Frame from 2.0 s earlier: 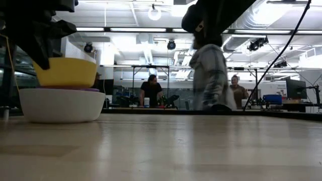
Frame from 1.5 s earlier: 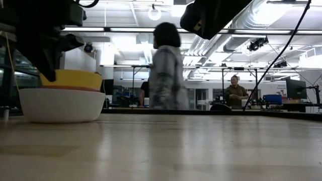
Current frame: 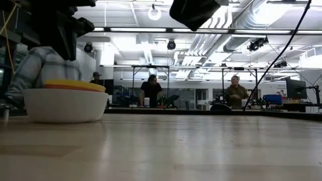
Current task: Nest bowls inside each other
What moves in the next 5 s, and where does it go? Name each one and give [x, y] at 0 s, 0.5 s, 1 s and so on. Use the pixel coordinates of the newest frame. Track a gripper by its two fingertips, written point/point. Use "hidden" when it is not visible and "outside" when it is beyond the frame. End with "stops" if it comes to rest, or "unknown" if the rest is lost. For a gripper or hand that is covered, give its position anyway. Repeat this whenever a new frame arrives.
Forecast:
robot's left gripper: [74, 59]/[70, 59] [76, 54]/[71, 53] [86, 41]/[82, 39] [82, 2]/outside [66, 18]/[62, 14] [58, 30]/[54, 28] [52, 29]/[47, 26] [51, 34]/[46, 32] [55, 35]/[50, 32] [52, 27]/[46, 24] [51, 18]/[44, 15]
robot's right gripper: [197, 3]/[188, 15] outside outside outside outside outside outside stops

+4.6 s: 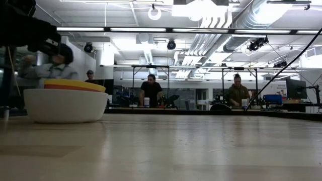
robot's left gripper: [52, 26]/[46, 23] [51, 22]/[44, 18] [48, 31]/[42, 28] [48, 32]/[42, 29] [49, 30]/[43, 27] stops
robot's right gripper: outside outside outside outside outside outside outside outside outside outside outside/[290, 3]

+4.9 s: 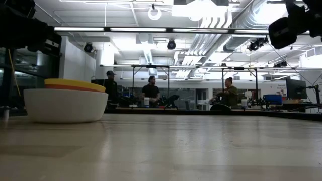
robot's right gripper: outside/[290, 0] outside/[293, 7] [295, 18]/[284, 24] [297, 21]/[286, 27] [297, 23]/[285, 28] stops

